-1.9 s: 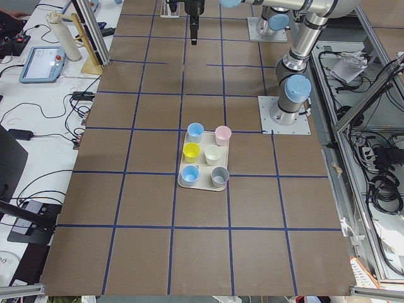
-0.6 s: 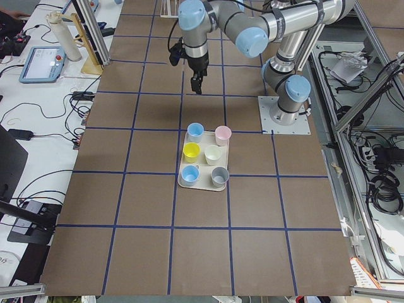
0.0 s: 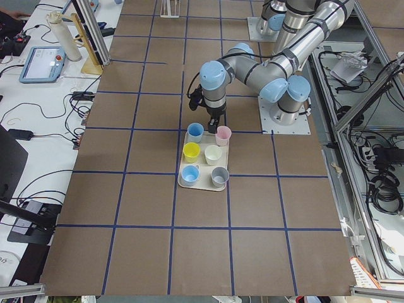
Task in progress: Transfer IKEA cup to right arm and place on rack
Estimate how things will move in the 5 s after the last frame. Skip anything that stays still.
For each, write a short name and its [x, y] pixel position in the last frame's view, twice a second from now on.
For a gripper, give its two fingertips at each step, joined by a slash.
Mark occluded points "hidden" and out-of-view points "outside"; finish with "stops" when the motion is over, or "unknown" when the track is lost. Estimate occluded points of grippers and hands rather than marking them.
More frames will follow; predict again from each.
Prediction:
pink cup: [223, 135] [223, 135] [223, 135] [223, 135] [223, 135] [223, 135] [223, 135] [223, 134] [223, 132] [222, 125] [214, 93]
robot's left gripper: [215, 131]/[221, 114] [224, 143]/[230, 126] [221, 146]/[227, 131] [216, 143]/[223, 128] [214, 141]/[221, 127] [215, 141]/[221, 129] [216, 142]/[222, 131] [218, 143]/[222, 133] [220, 139]/[220, 139] [220, 138]/[220, 137] [212, 108]/[212, 107]

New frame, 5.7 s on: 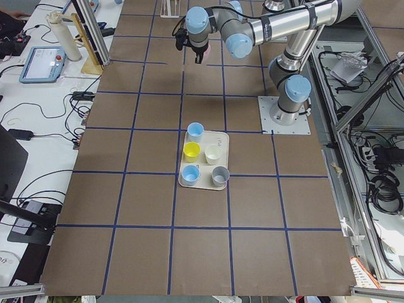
robot's left gripper: [200, 55]/[200, 54] [202, 18]/[202, 17] outside outside outside stops

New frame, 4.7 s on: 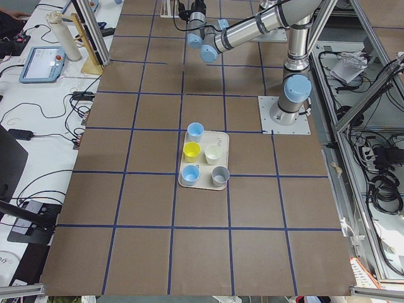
robot's left gripper: outside outside outside outside outside outside [189, 15]/outside [187, 44]/[185, 27] [182, 63]/[182, 46] [183, 57]/[183, 43] [191, 48]/[192, 35]

